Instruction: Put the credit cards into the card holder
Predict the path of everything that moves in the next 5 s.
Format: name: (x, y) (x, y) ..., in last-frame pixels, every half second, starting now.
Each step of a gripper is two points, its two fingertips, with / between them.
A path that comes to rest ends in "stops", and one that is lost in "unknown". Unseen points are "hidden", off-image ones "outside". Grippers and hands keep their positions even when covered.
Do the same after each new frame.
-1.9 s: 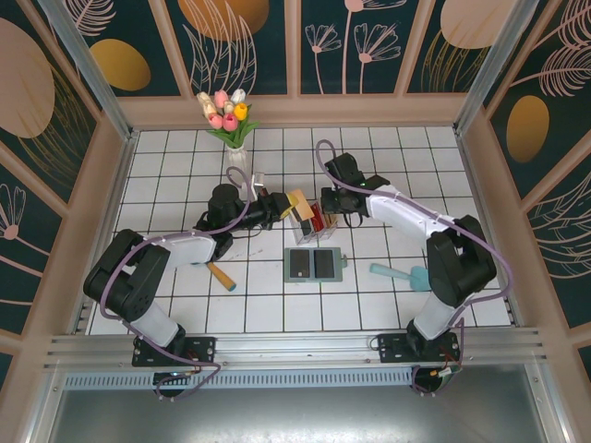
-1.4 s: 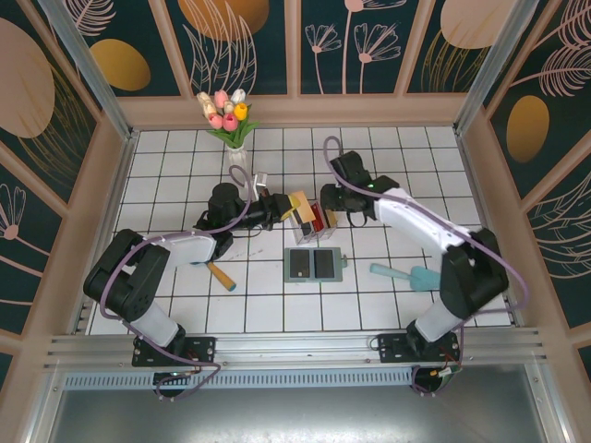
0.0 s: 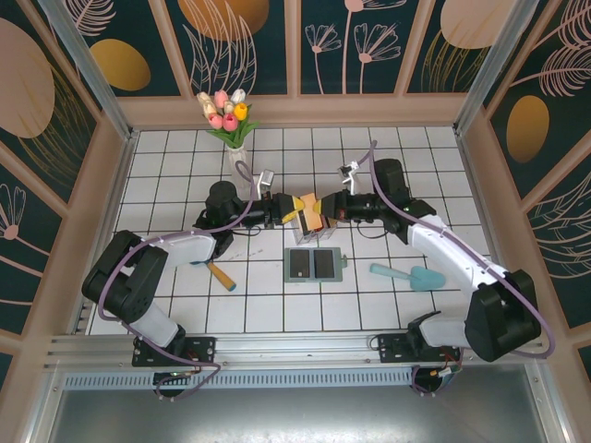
orange card with black stripe: (309, 212) (311, 210) (312, 211) (328, 228) (332, 243) (337, 258) (330, 254) (324, 251) (334, 255) (339, 257) (338, 258)
robot's left gripper: (302, 208)/(303, 205) (302, 205)/(303, 204) (302, 206)/(302, 205) (288, 225)/(295, 219) (273, 252)/(286, 248) (277, 261)/(289, 258) (283, 261)/(291, 259) stops
robot's right gripper: (316, 208)/(316, 208) (316, 208)/(319, 210) (320, 209)/(320, 209) (333, 225)/(334, 225) (345, 256)/(346, 256) (344, 256)/(345, 256) (335, 252)/(335, 252) (325, 249)/(325, 249) (342, 252)/(342, 252) stops

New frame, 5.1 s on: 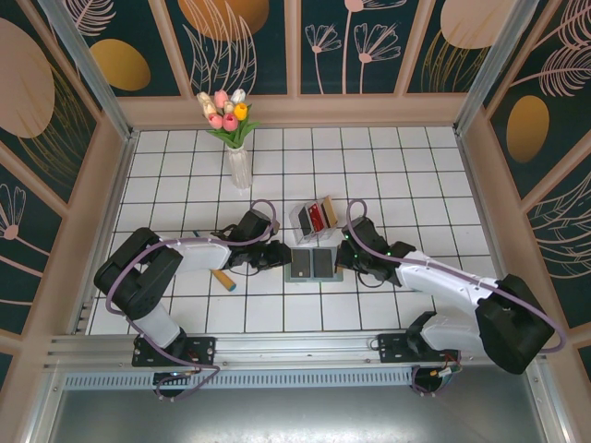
orange card with black stripe: (338, 258) (340, 258) (337, 256) (332, 252) (317, 255) stops
robot's right gripper: (344, 254)/(345, 254) (346, 253)/(346, 253) (343, 253)/(344, 254) (338, 248)/(338, 248) (317, 252)/(317, 252) (326, 251)/(326, 251) (322, 257)/(322, 257) (319, 255)/(319, 255) (319, 256)/(320, 256) (320, 258)/(320, 258) (315, 258)/(315, 259)

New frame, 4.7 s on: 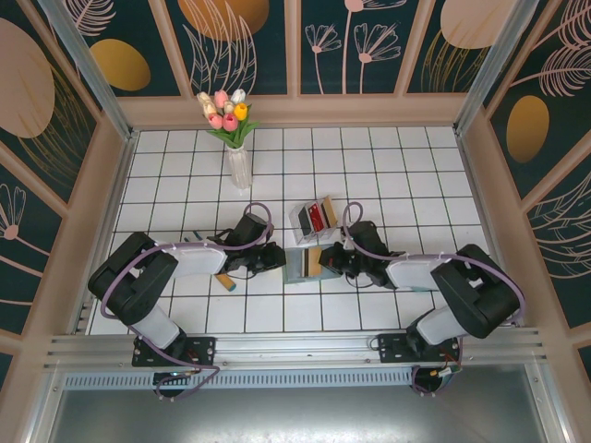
orange card with black stripe: (312, 261) (318, 256) (314, 258) (311, 260) (313, 260) (308, 261) (305, 261) (307, 261) (309, 261) (306, 262) (300, 262)
robot's right gripper: (318, 260)/(319, 260) (321, 254)/(321, 254) (319, 258)/(319, 259) (317, 254)/(317, 254) (319, 256)/(319, 257) (314, 253)/(314, 253) (311, 258)/(311, 258) (318, 257)/(318, 257) (315, 259)/(315, 259) (314, 261)/(314, 261) (302, 260)/(303, 260)

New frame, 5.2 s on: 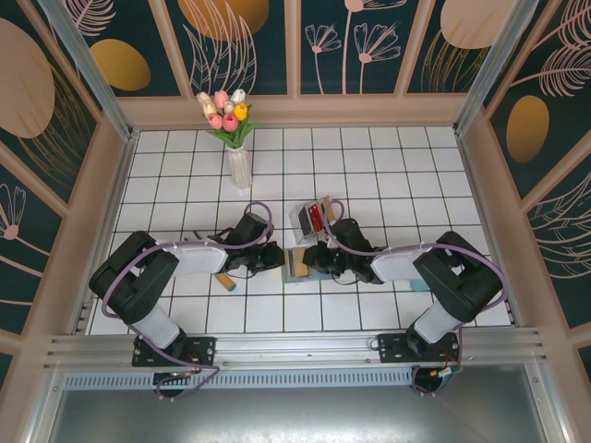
robot's left gripper: (281, 262)/(284, 261) (281, 262)/(284, 261) (281, 262)/(283, 261) (273, 257)/(279, 255) (270, 237)/(278, 233) (285, 221)/(296, 215) (281, 221)/(292, 215) (272, 225)/(282, 218) (270, 223)/(280, 216) (267, 225)/(277, 218) (264, 226)/(275, 219)
robot's right gripper: (302, 259)/(305, 261) (309, 261)/(312, 263) (303, 262)/(305, 263) (322, 223)/(334, 226) (316, 209)/(329, 208) (328, 208)/(342, 207) (311, 209)/(322, 208) (304, 217)/(314, 215) (303, 212)/(314, 209) (305, 216)/(314, 213) (306, 217)/(314, 214)

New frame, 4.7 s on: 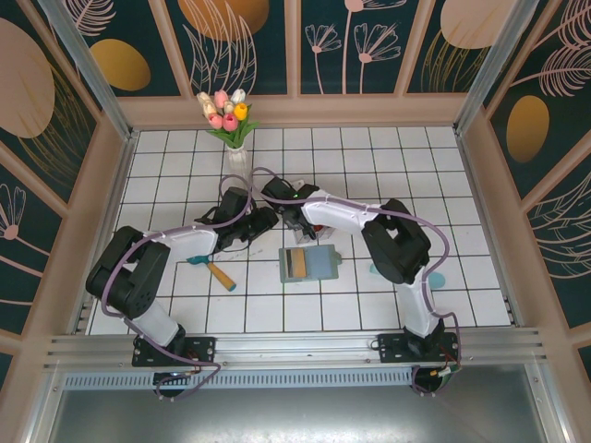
black card: (305, 221) (306, 221) (308, 221) (309, 221) (309, 221) (310, 221) (312, 219) (314, 218) (318, 214) (313, 206) (309, 204)
clear plastic box of cards: (313, 221) (315, 220) (317, 220) (319, 220) (319, 220) (320, 219) (323, 218) (326, 218) stops
robot's left gripper: (265, 226)/(275, 219) (264, 226)/(275, 219) (265, 226)/(275, 219) (265, 226)/(275, 219) (265, 226)/(275, 219) (265, 226)/(275, 219) (265, 226)/(275, 219) (266, 226)/(276, 219) (272, 221)/(282, 213) (293, 206)/(299, 199) (304, 205)/(305, 204)
robot's right gripper: (303, 217)/(313, 214) (309, 217)/(316, 214) (310, 216)/(317, 213) (311, 216)/(318, 213) (313, 214)/(318, 212) (315, 213)/(320, 211) (318, 212)/(321, 211) (319, 210)/(320, 210) (320, 198)/(321, 198) (326, 193)/(326, 193) (318, 193)/(318, 193)

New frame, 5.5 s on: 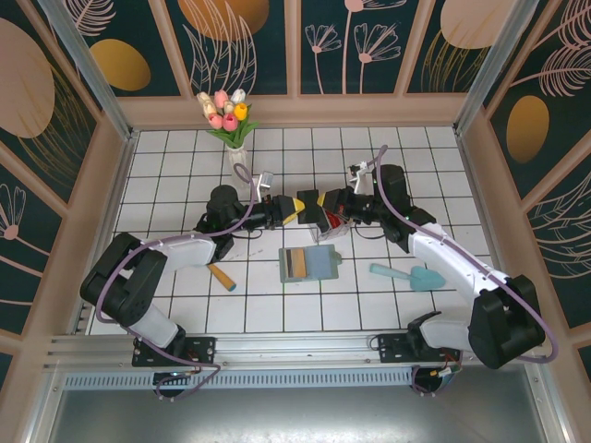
black card: (308, 207) (298, 221) (295, 251) (297, 258) (303, 258) (307, 258) (309, 257) (313, 259) (318, 259) (321, 259) (323, 259)
robot's left gripper: (302, 208)/(303, 206) (293, 222)/(293, 222) (291, 251)/(291, 251) (293, 256)/(293, 256) (297, 258)/(298, 258) (302, 259)/(302, 259) (305, 257)/(305, 257) (306, 259)/(307, 259) (314, 259)/(317, 258) stops
robot's right gripper: (319, 201)/(320, 201) (322, 219)/(335, 224) (326, 253)/(348, 256) (333, 258)/(350, 260) (335, 257)/(345, 258) (335, 256)/(341, 257) stops

